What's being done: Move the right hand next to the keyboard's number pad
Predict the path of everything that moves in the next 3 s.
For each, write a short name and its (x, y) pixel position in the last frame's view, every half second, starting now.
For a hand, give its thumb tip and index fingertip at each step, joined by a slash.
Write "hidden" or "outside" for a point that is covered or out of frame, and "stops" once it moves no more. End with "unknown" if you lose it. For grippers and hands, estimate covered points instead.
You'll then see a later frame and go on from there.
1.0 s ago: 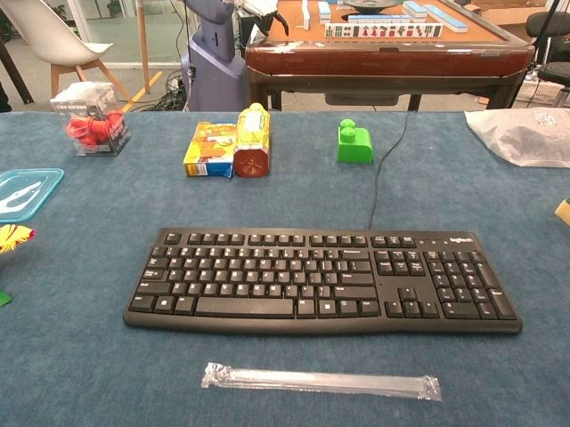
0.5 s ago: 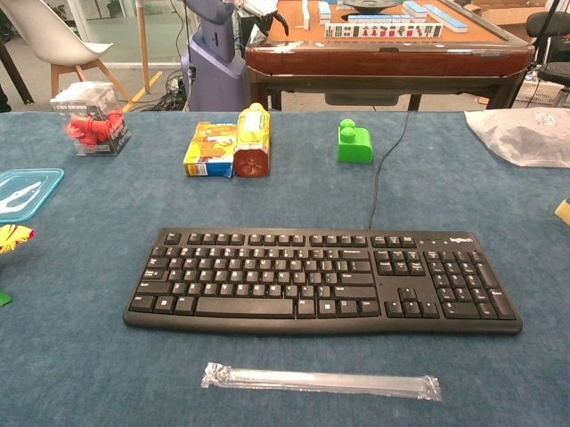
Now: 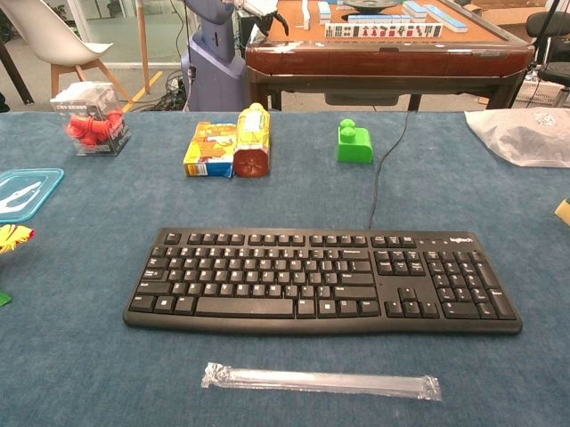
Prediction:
right robot hand: outside (568, 203)/(521, 196) (522, 246)/(465, 249) (499, 264)/(448, 268) (487, 271)/(440, 276) (515, 246)/(460, 247) (559, 211)/(492, 206)

